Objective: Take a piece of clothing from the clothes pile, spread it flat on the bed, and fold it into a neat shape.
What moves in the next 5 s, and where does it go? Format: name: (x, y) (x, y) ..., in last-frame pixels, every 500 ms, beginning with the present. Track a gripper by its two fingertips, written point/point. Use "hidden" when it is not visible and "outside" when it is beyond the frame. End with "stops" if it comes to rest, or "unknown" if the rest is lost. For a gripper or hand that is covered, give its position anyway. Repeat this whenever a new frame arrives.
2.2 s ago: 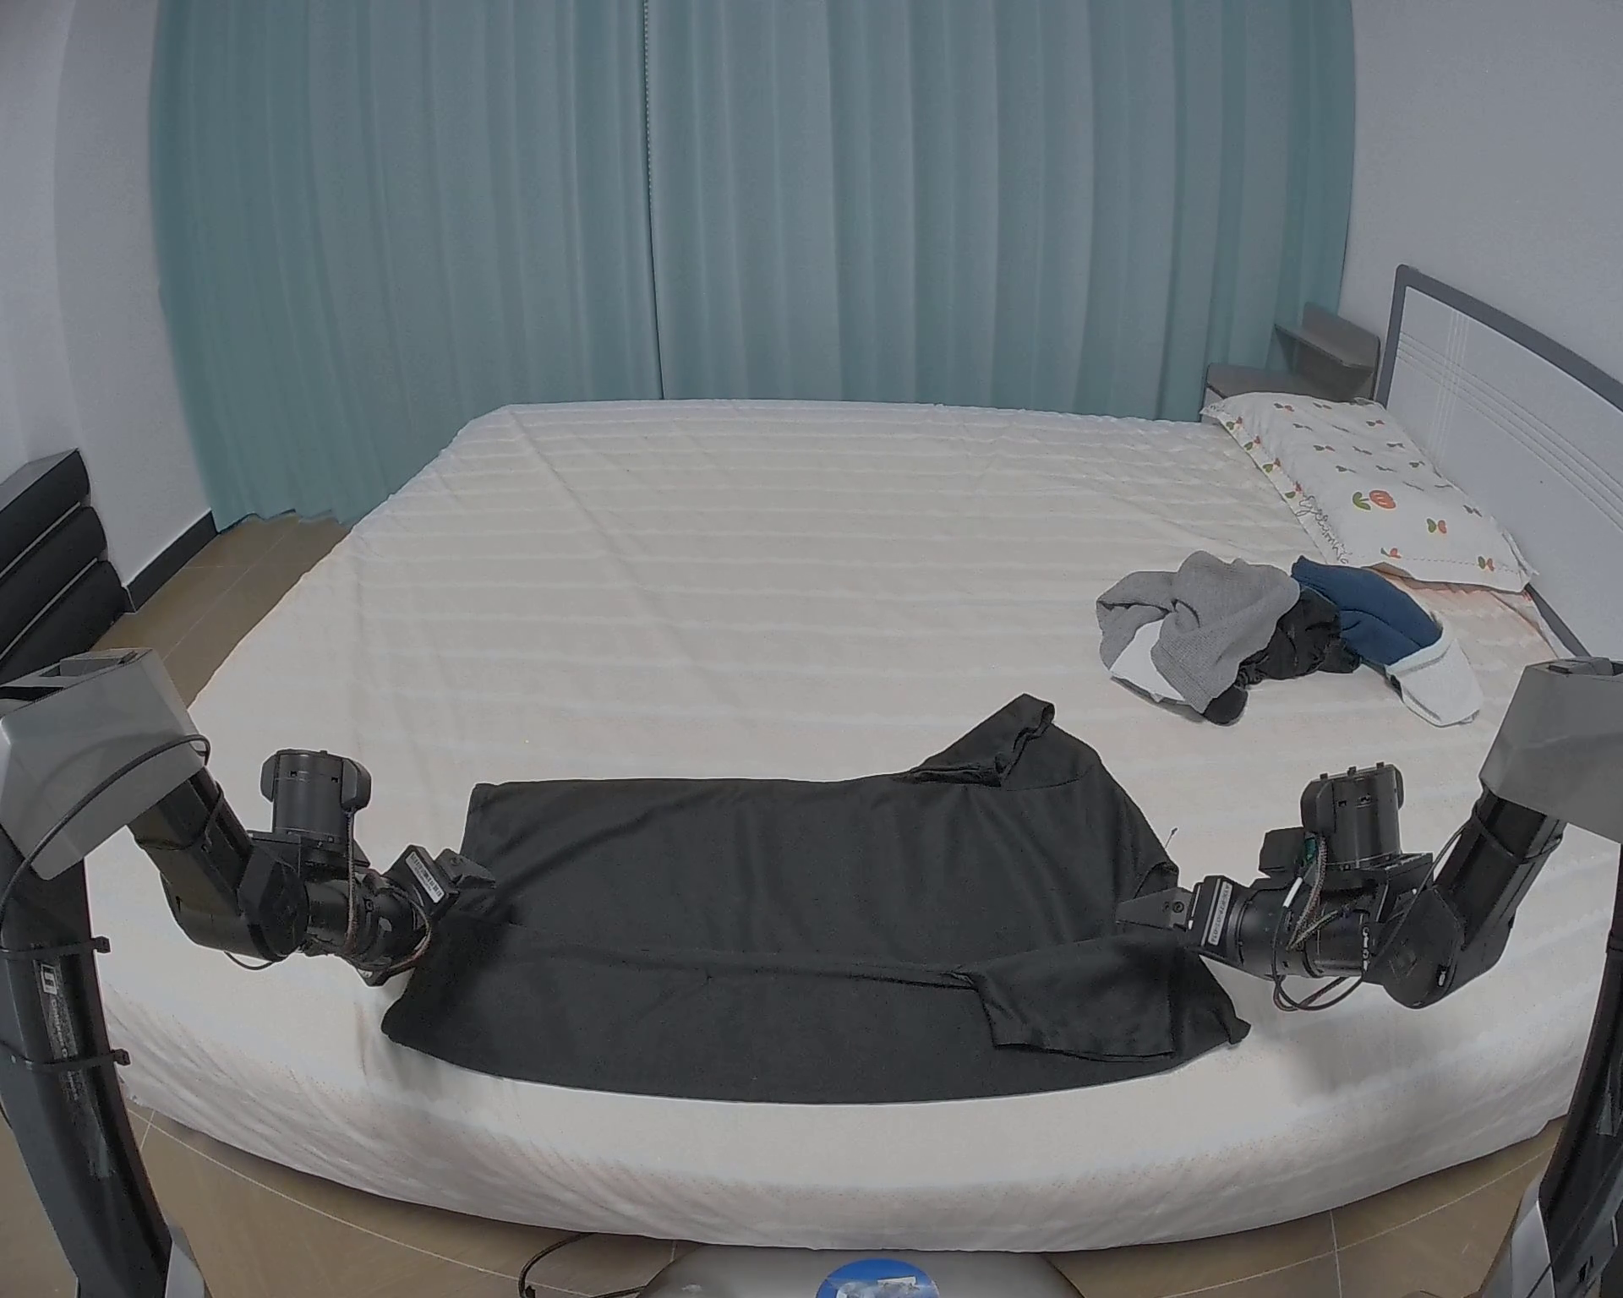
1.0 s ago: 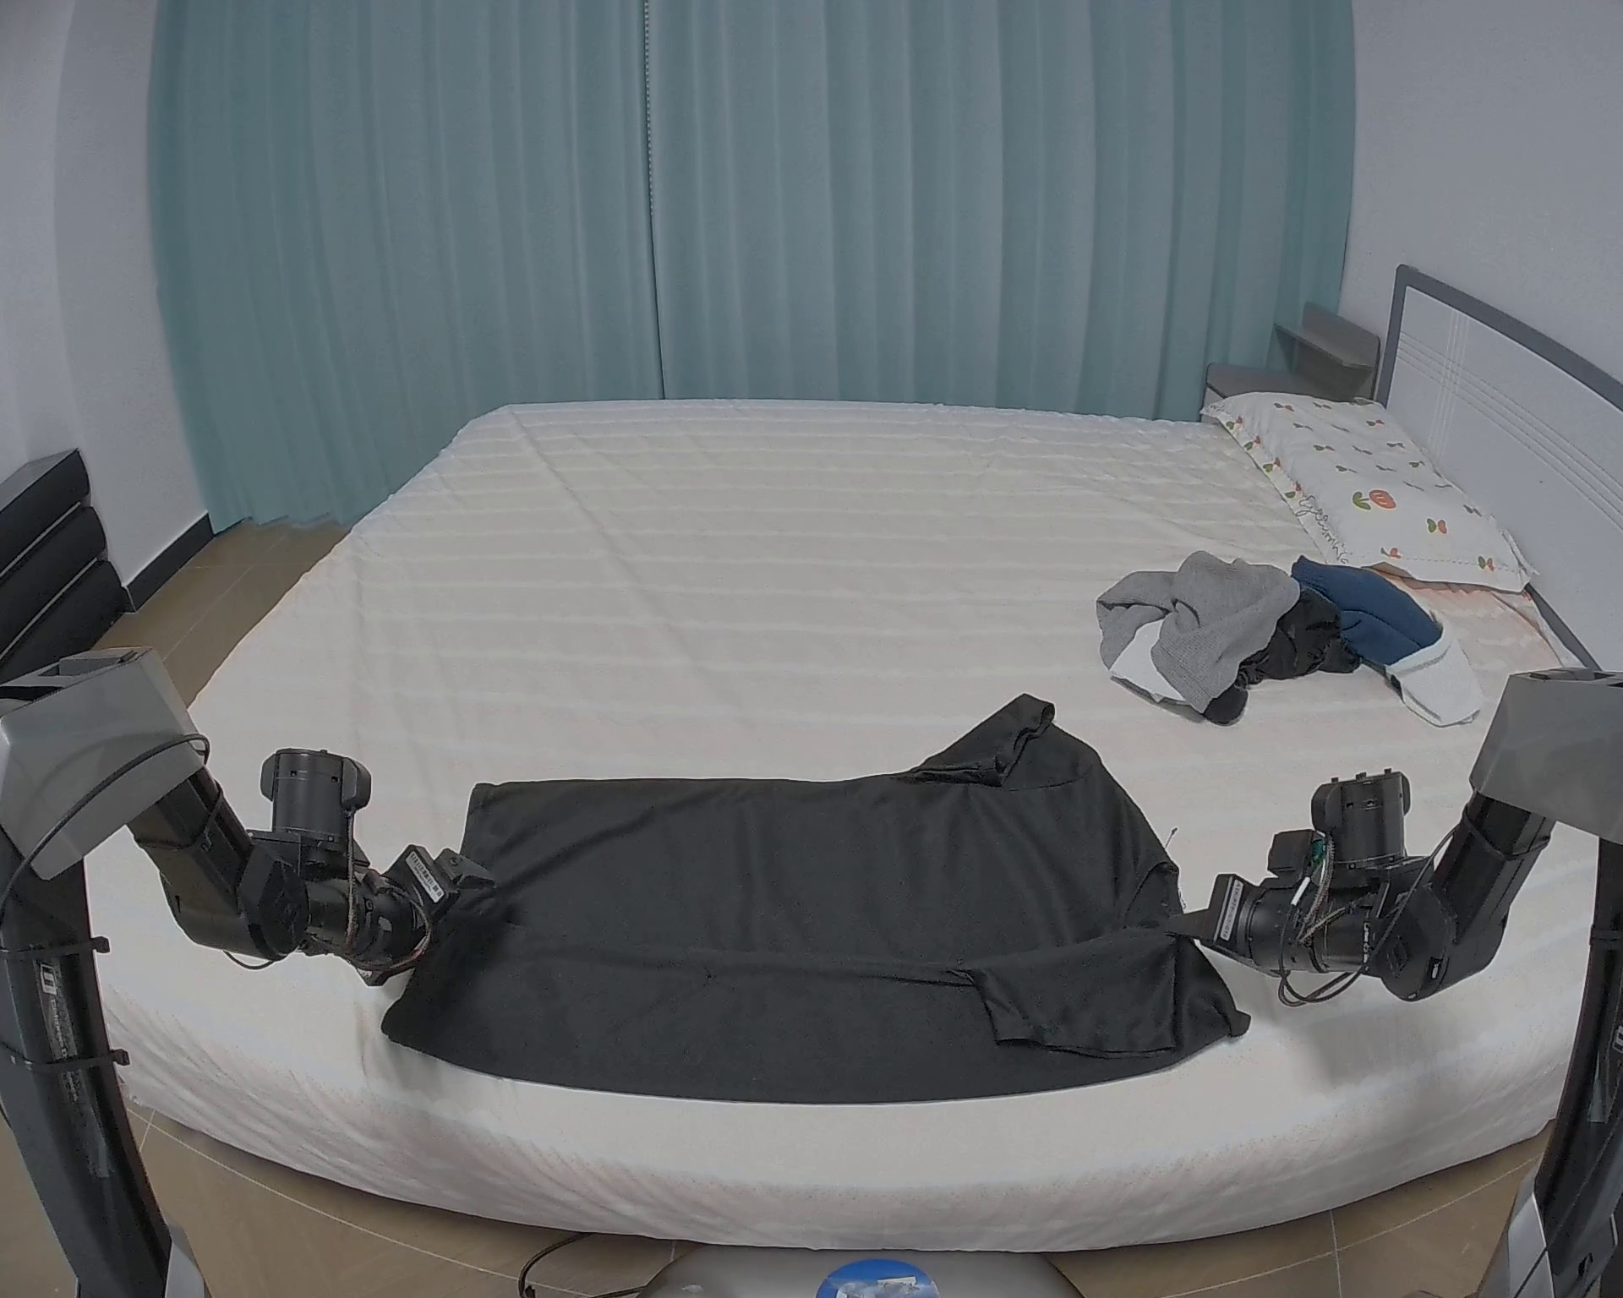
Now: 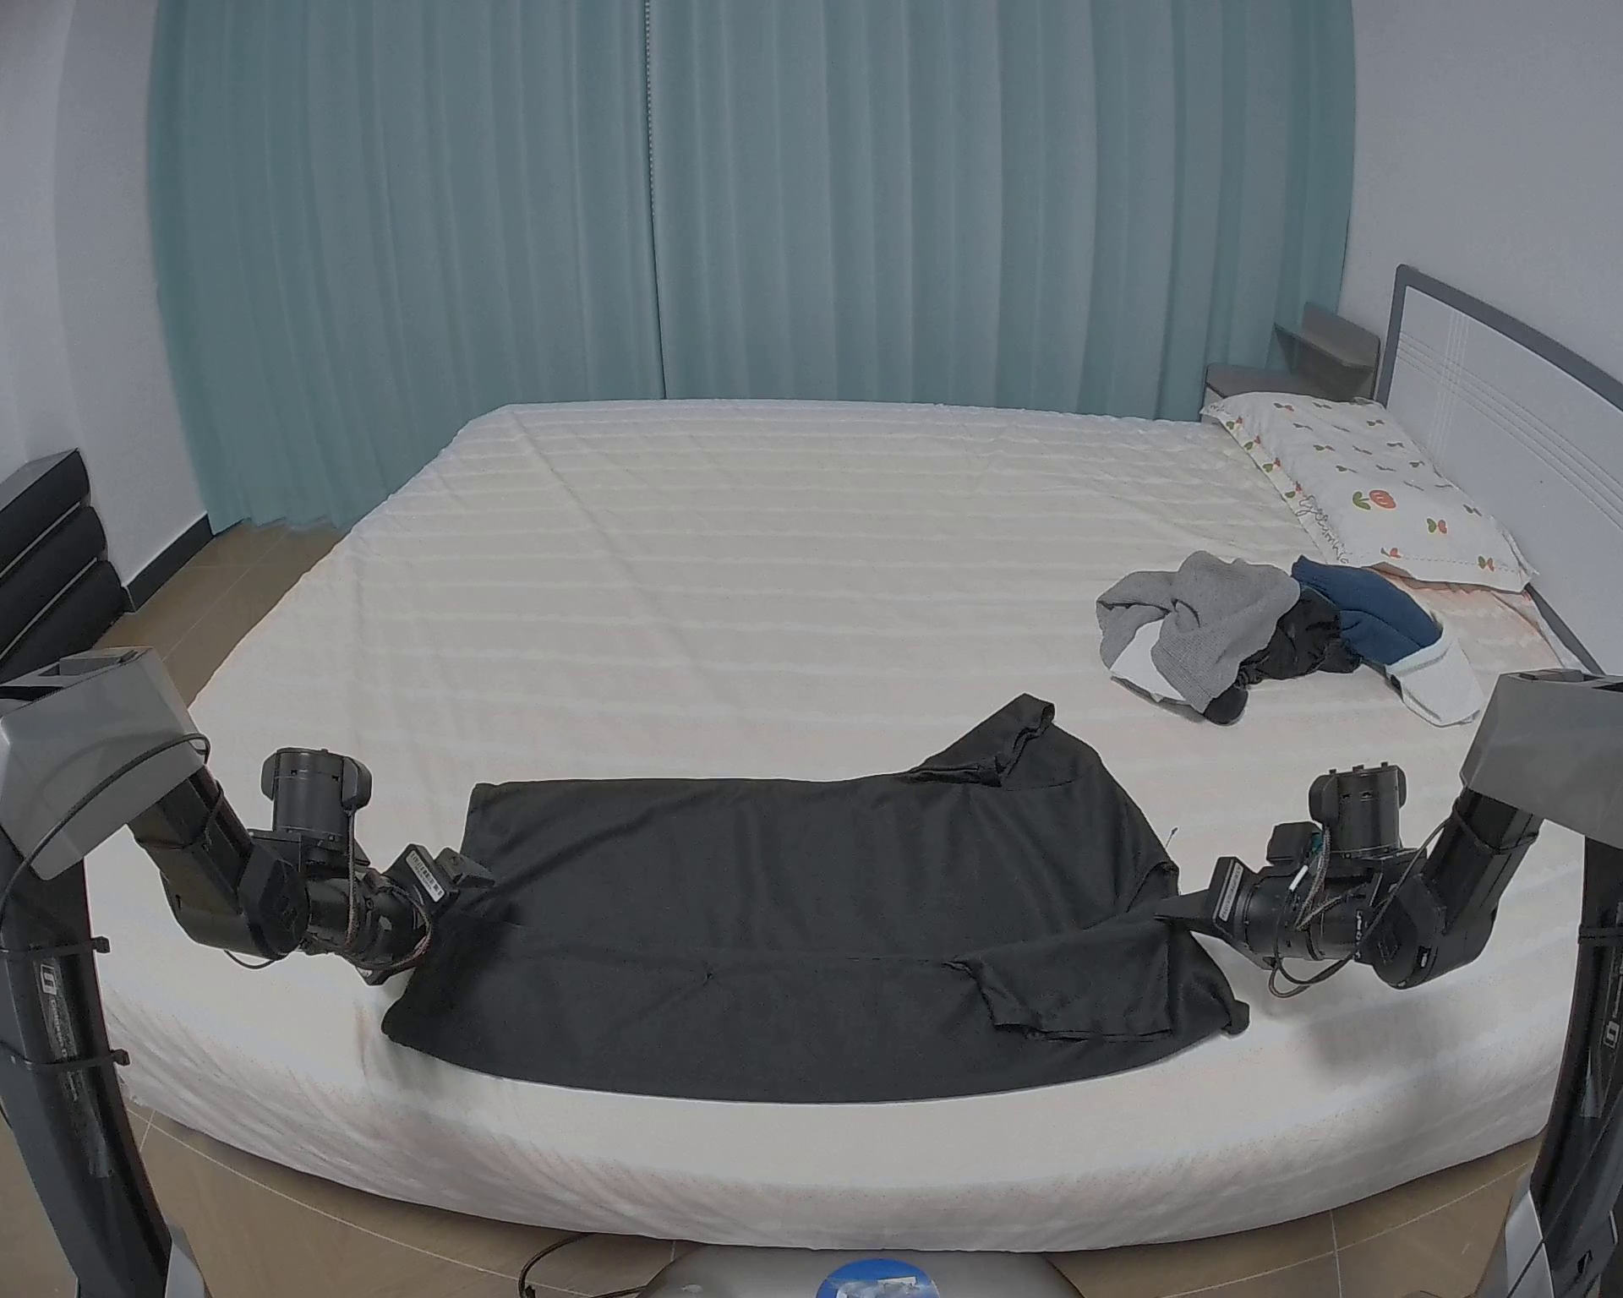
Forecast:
black T-shirt: (839, 923) (839, 923) (859, 924) (887, 933) (892, 969) (888, 984) (877, 985) stops
robot's left gripper: (422, 955)/(488, 882) (421, 964)/(485, 888) (405, 938)/(454, 849) (403, 933)/(452, 844) (404, 928)/(453, 838) (414, 938)/(464, 847) (423, 881)/(473, 791) (459, 832)/(519, 757) (483, 851)/(548, 784) (490, 860)/(545, 807) (488, 839)/(492, 835)
robot's right gripper: (1158, 893)/(1181, 909) (1168, 835)/(1208, 906) (1190, 821)/(1220, 899) (1194, 818)/(1222, 897) (1218, 795)/(1241, 875) (1216, 799)/(1240, 879) (1216, 806)/(1240, 885) (1206, 819)/(1231, 897) stops

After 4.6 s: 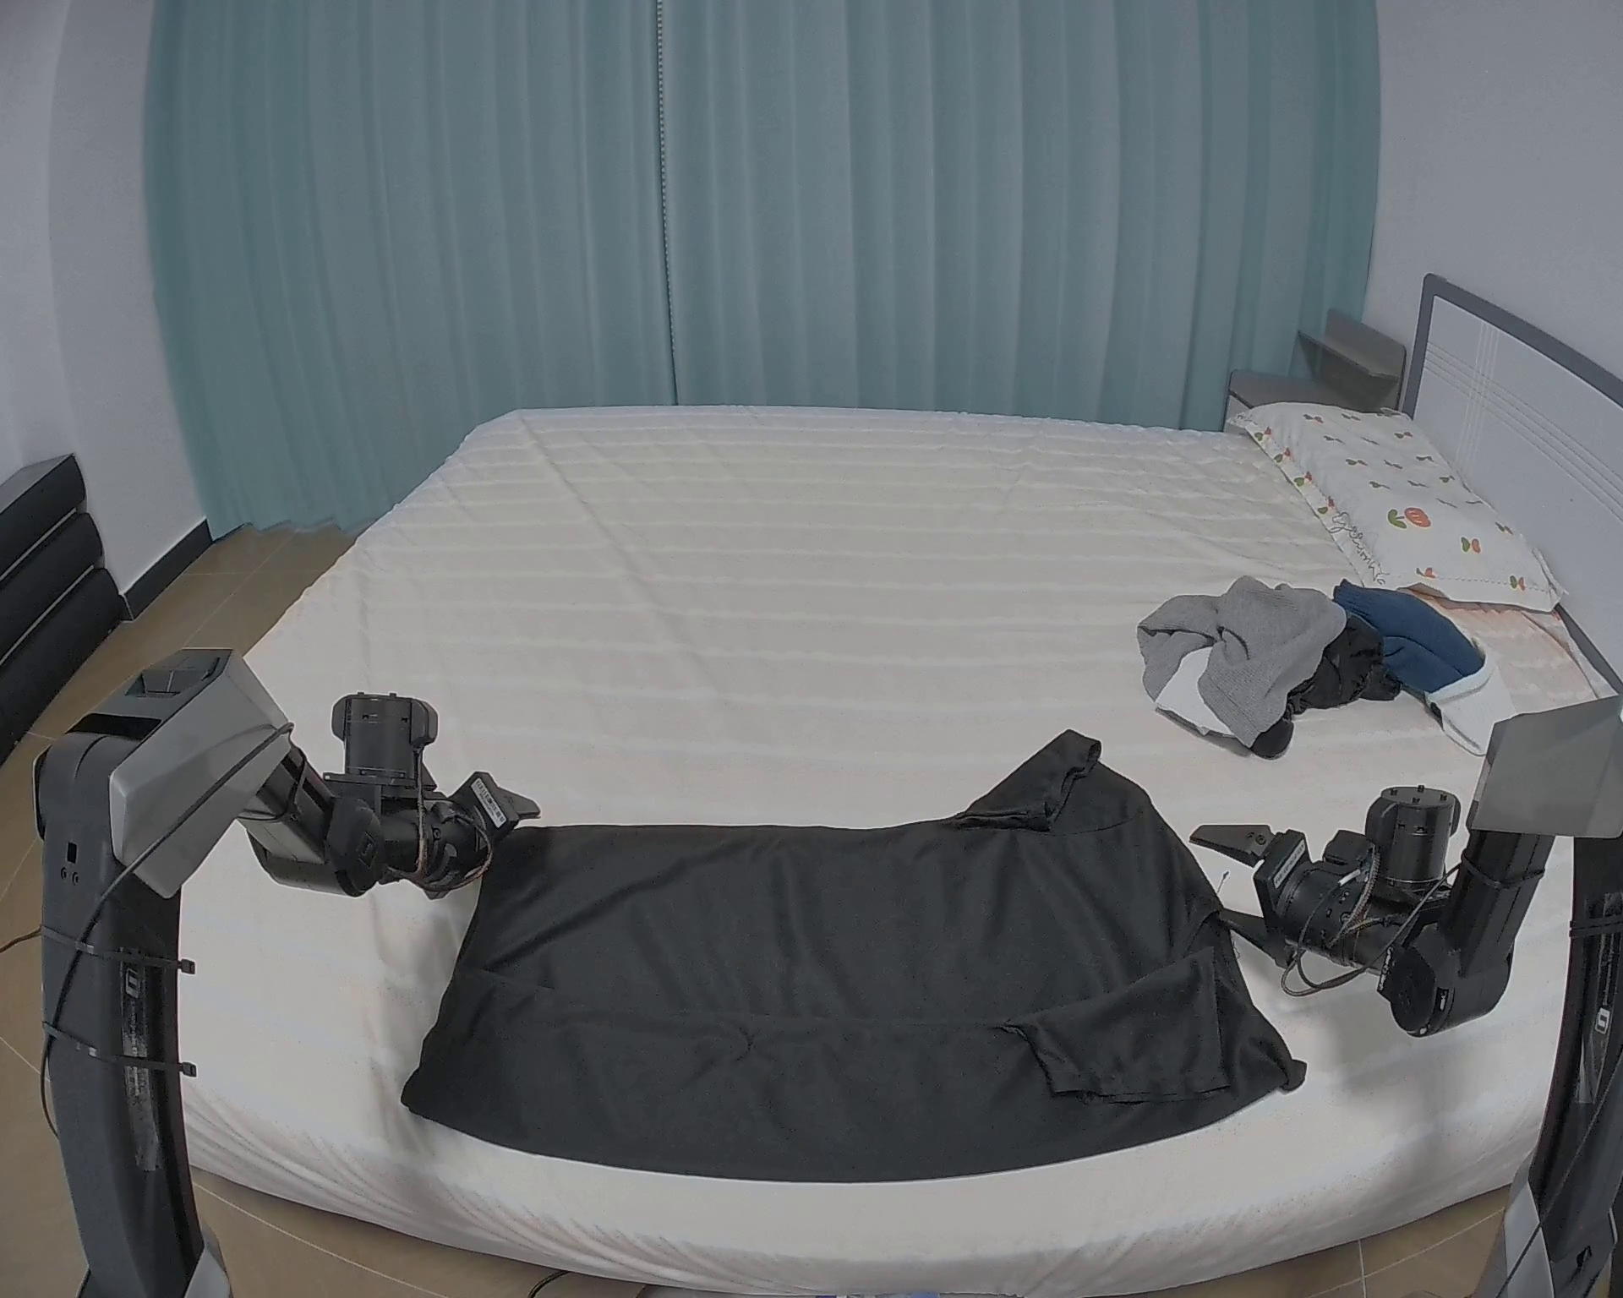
black T-shirt: (870, 986) (870, 986) (866, 983) (865, 981) (865, 981) (866, 980) (867, 979) (863, 970) (862, 962) stops
robot's left gripper: (498, 850)/(530, 821) (487, 838)/(491, 835) (487, 814)/(490, 810) (487, 821)/(491, 817) (489, 826)/(493, 822) (490, 828)/(493, 824) (488, 827)/(492, 823) (470, 820)/(473, 816) (461, 816)/(464, 812) stops
robot's right gripper: (1201, 825)/(1227, 903) (1200, 827)/(1226, 904) (1198, 799)/(1229, 872) (1166, 771)/(1222, 824) (1113, 750)/(1176, 797) (1111, 763)/(1158, 796) (1151, 779)/(1154, 781) (1174, 741)/(1177, 744) (1179, 724)/(1182, 727) (1176, 719)/(1178, 722) (1186, 710)/(1188, 714)

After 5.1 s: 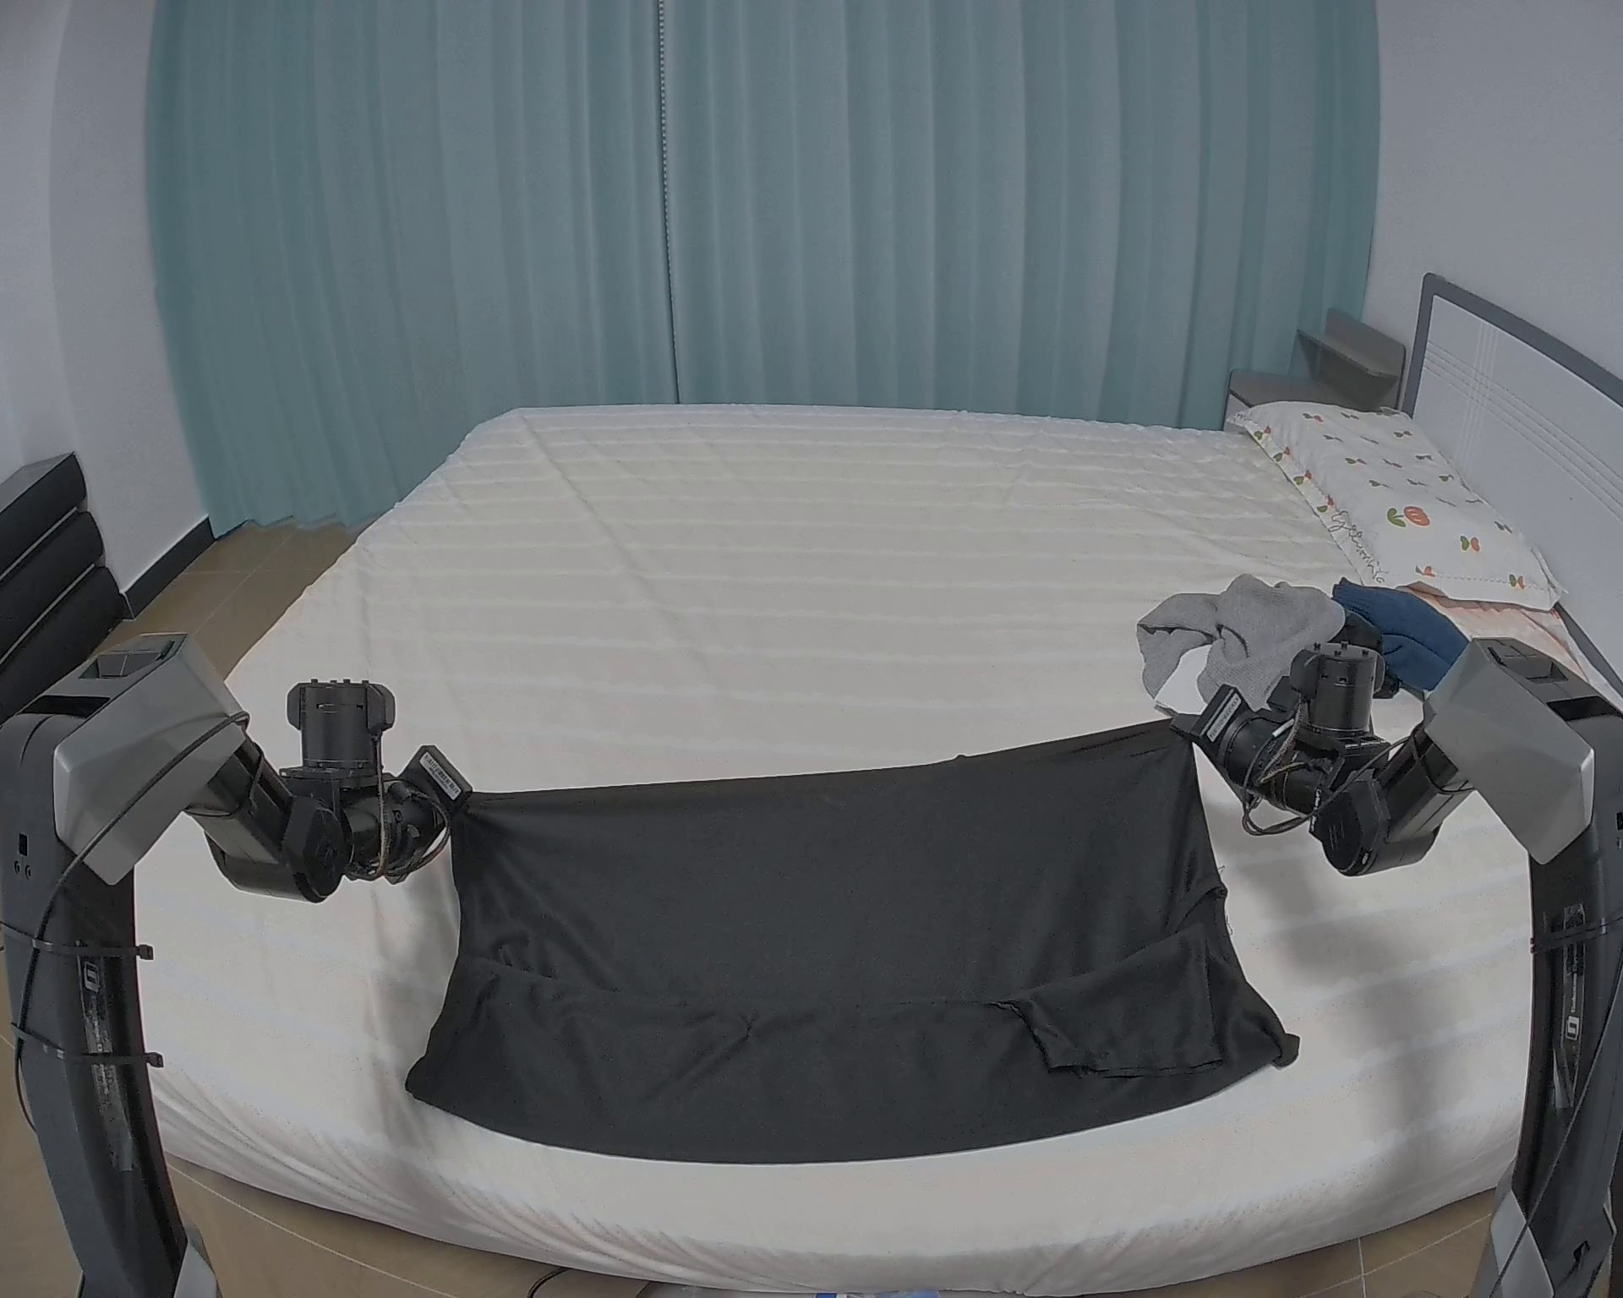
black T-shirt: (860, 948) (856, 953) (852, 957) (851, 966) (859, 990) (867, 1014) stops
robot's left gripper: (454, 807)/(457, 803) (451, 807)/(454, 803) (448, 790)/(452, 786) (444, 831)/(447, 828) (435, 927)/(440, 924) (435, 964)/(440, 962) (428, 969)/(433, 966) (394, 1004)/(471, 963) (381, 951)/(458, 889) (433, 943)/(507, 877) (470, 936)/(474, 931)
robot's right gripper: (1186, 714)/(1189, 717) (1198, 739)/(1201, 743) (1203, 733)/(1205, 736) (1209, 775)/(1211, 778) (1223, 875)/(1226, 877) (1235, 900)/(1238, 901) (1239, 912)/(1242, 914) (1209, 917)/(1259, 945) (1218, 820)/(1264, 888) (1211, 827)/(1250, 902) (1204, 829)/(1244, 904)

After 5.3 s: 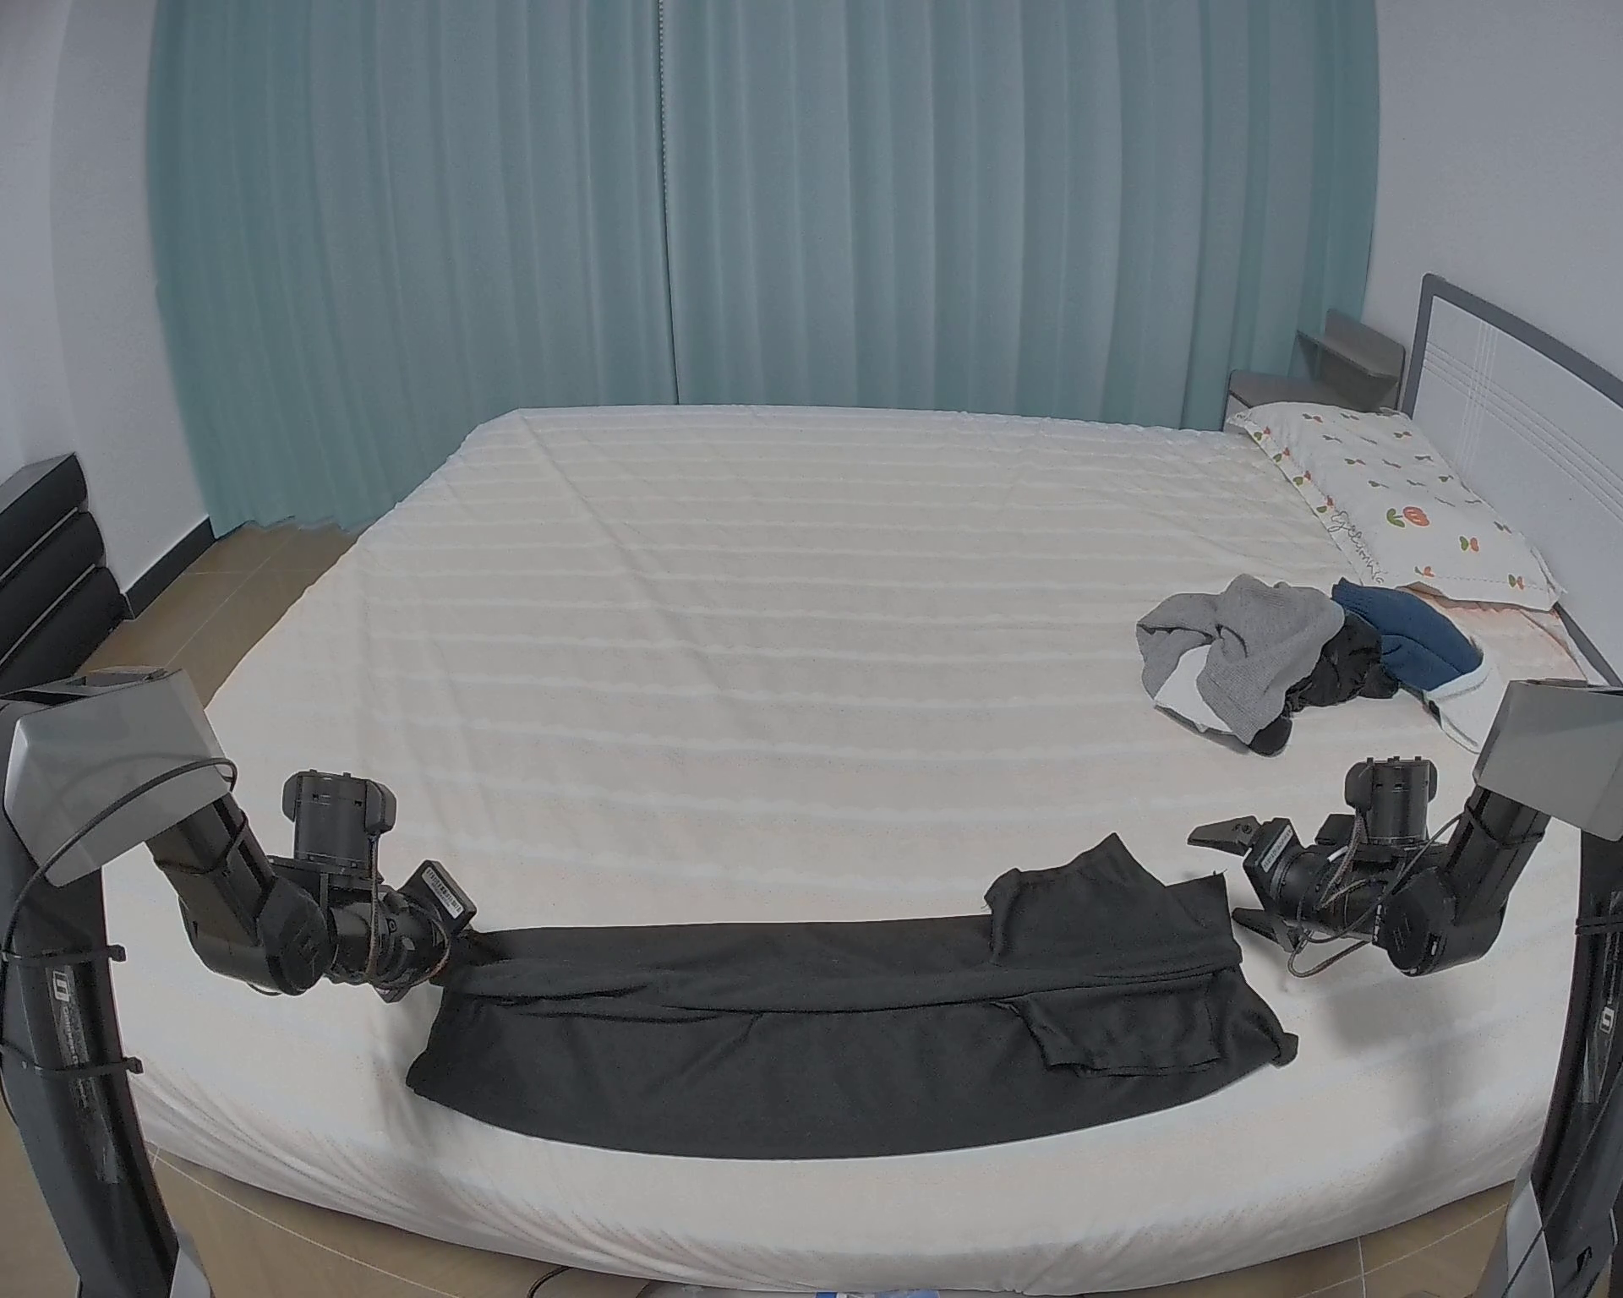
black T-shirt: (867, 1017) (867, 1017) (867, 1015) (867, 1009) (867, 1011) (869, 998) (872, 963) (870, 941) stops
robot's left gripper: (460, 933)/(464, 929) (457, 937)/(461, 932) (457, 936)/(461, 931) (456, 928)/(461, 923) (439, 949)/(481, 901) (406, 962)/(469, 879) (408, 1026)/(467, 937) (424, 1027)/(489, 946) (440, 1016)/(479, 978) (456, 1006)/(461, 1001) (452, 1010)/(457, 1006)
robot's right gripper: (1197, 826)/(1239, 900) (1185, 834)/(1220, 888) (1217, 850)/(1220, 856) (1225, 838)/(1229, 843) (1212, 821)/(1240, 870) (1238, 816)/(1280, 898) (1260, 831)/(1285, 927) (1259, 857)/(1289, 947) (1226, 918)/(1272, 994) (1197, 921)/(1252, 987) (1235, 975)/(1239, 978)

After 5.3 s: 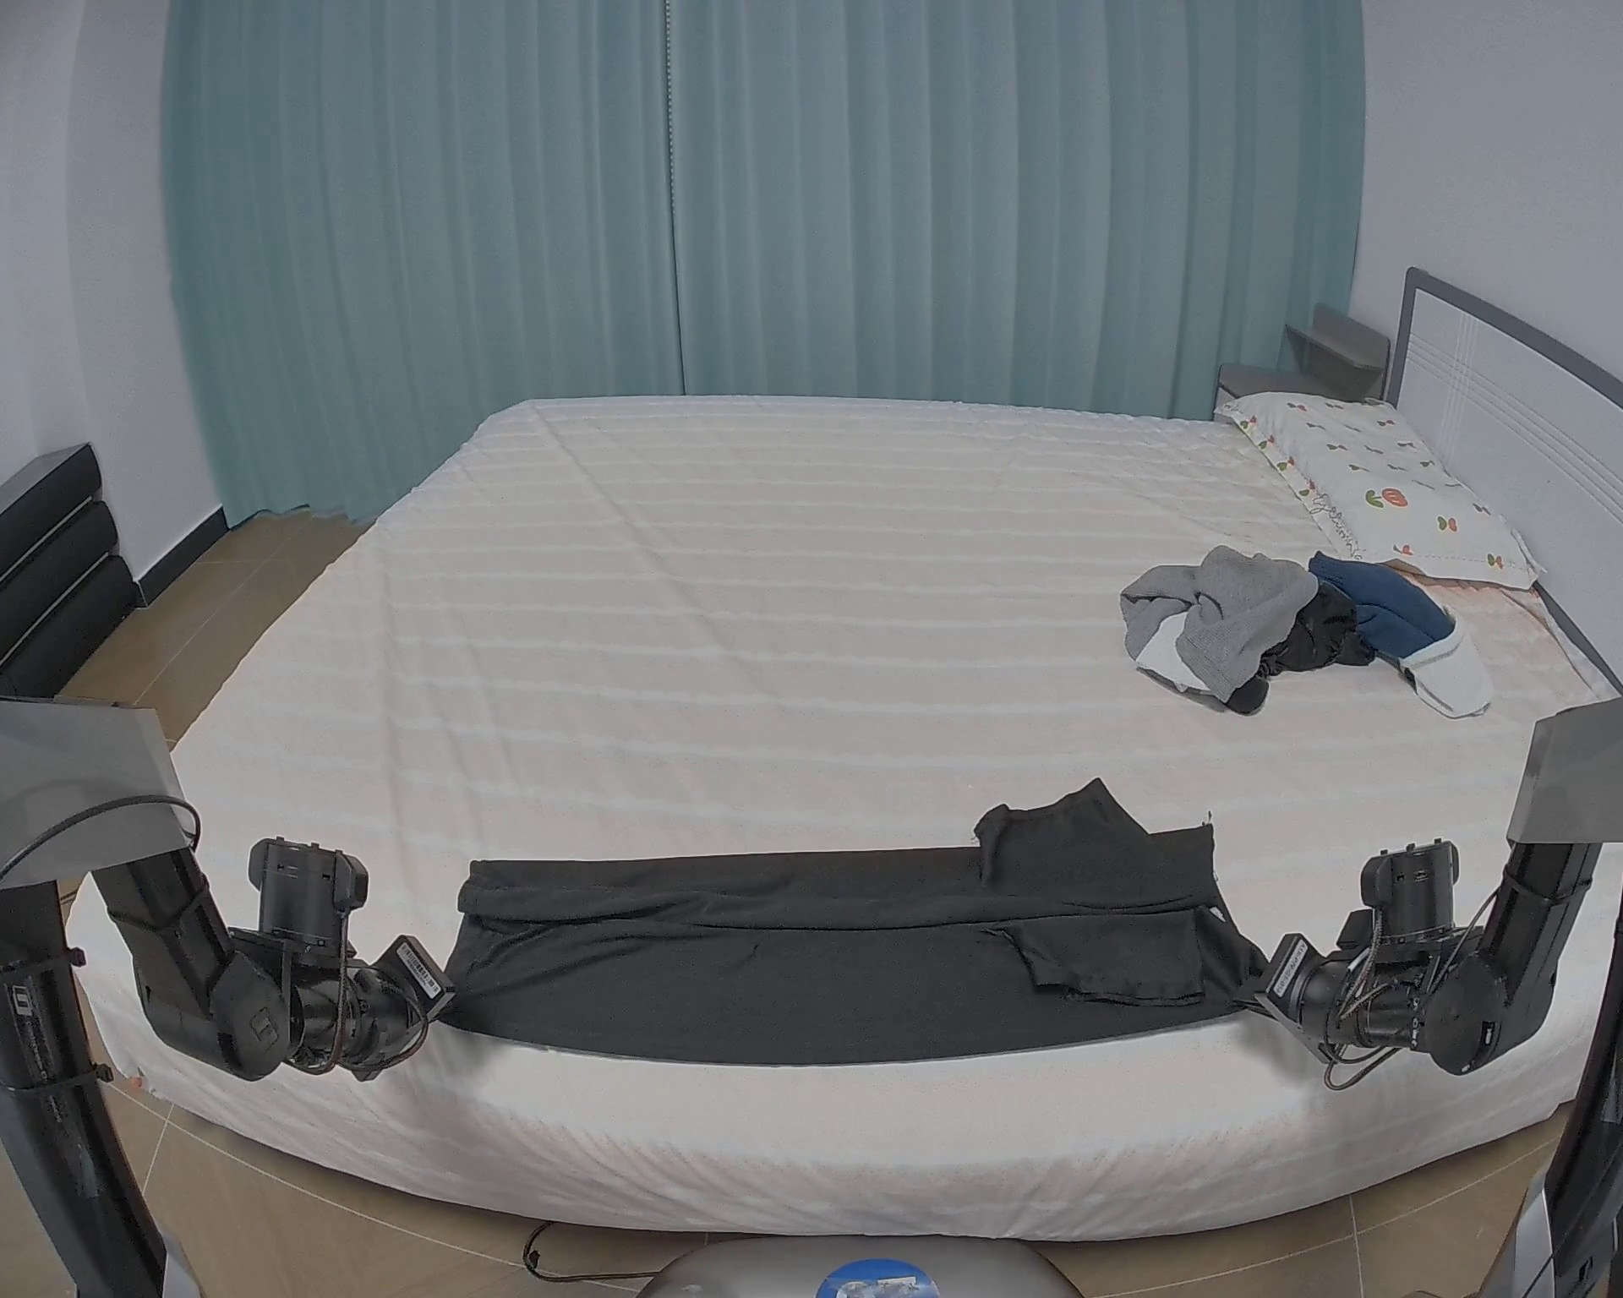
black T-shirt: (872, 941) (874, 954) (875, 968) stops
robot's left gripper: (437, 1009)/(442, 1004) (429, 1034)/(435, 1030) (393, 1064)/(472, 1002) (403, 962)/(472, 883) (437, 976)/(512, 907) (452, 1002)/(515, 969) (463, 1018)/(469, 1016) (448, 1031)/(456, 1027) (391, 1008)/(469, 949) (427, 959)/(492, 882) (451, 906)/(455, 902)
robot's right gripper: (1247, 988)/(1250, 991) (1255, 1015)/(1259, 1018) (1224, 990)/(1293, 1035) (1267, 901)/(1333, 959) (1257, 912)/(1319, 974) (1250, 920)/(1313, 981) (1249, 926)/(1312, 986) (1245, 930)/(1309, 990) (1245, 925)/(1309, 985) (1237, 917)/(1297, 983) (1198, 868)/(1253, 948)

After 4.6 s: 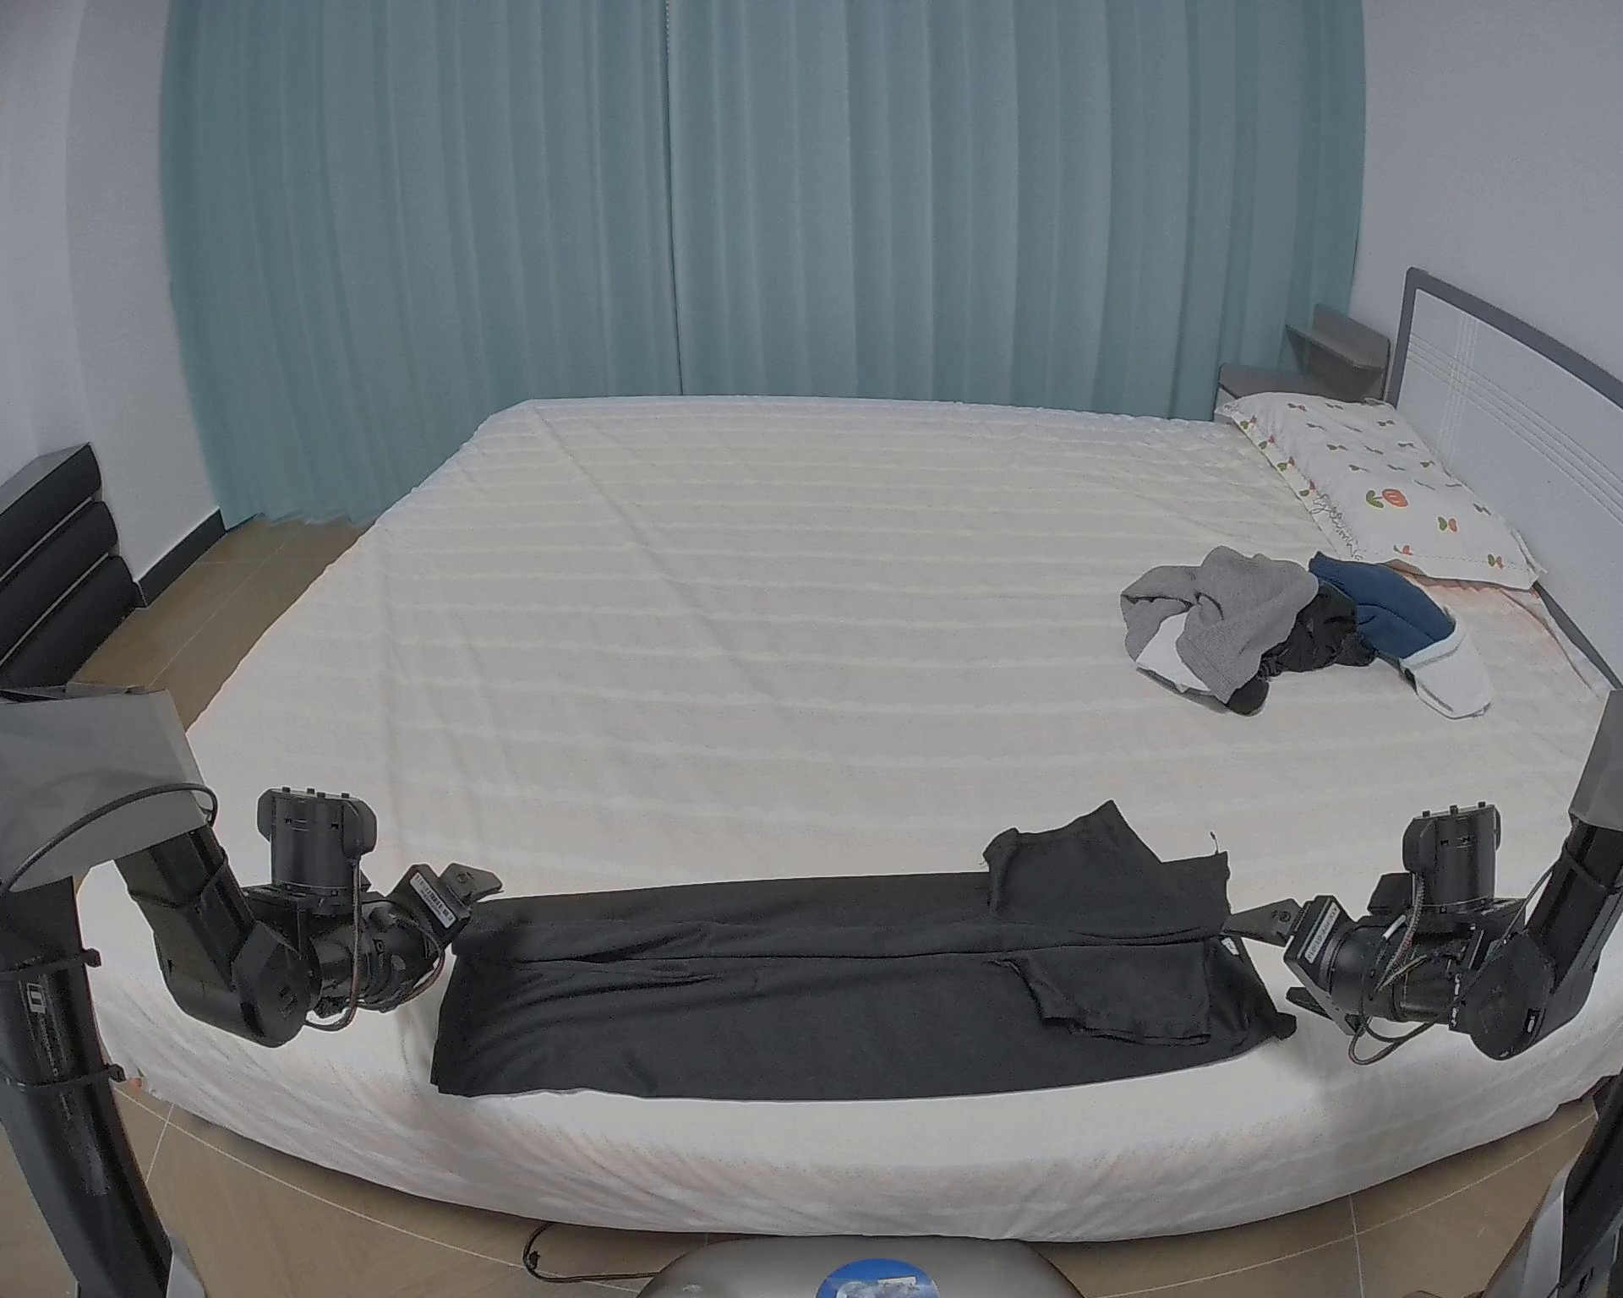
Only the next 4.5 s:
black T-shirt: (872, 979) (872, 979) (872, 979) (869, 972) (855, 935) (857, 950) (862, 968) (880, 986) stops
robot's left gripper: (433, 963)/(498, 890) (448, 897)/(451, 893) (447, 886)/(451, 881) (443, 875)/(446, 870) (431, 799)/(434, 794) (420, 793)/(423, 789) (415, 873)/(419, 869) (428, 943)/(432, 940) (398, 985)/(482, 927) (411, 950)/(492, 889)
robot's right gripper: (1232, 912)/(1291, 980) (1190, 861)/(1244, 941) (1164, 849)/(1214, 930) (1180, 864)/(1183, 868) (1191, 749)/(1193, 754) (1202, 740)/(1204, 745) (1215, 825)/(1218, 830) (1209, 896)/(1212, 900) (1192, 852)/(1242, 925) (1265, 824)/(1293, 922)

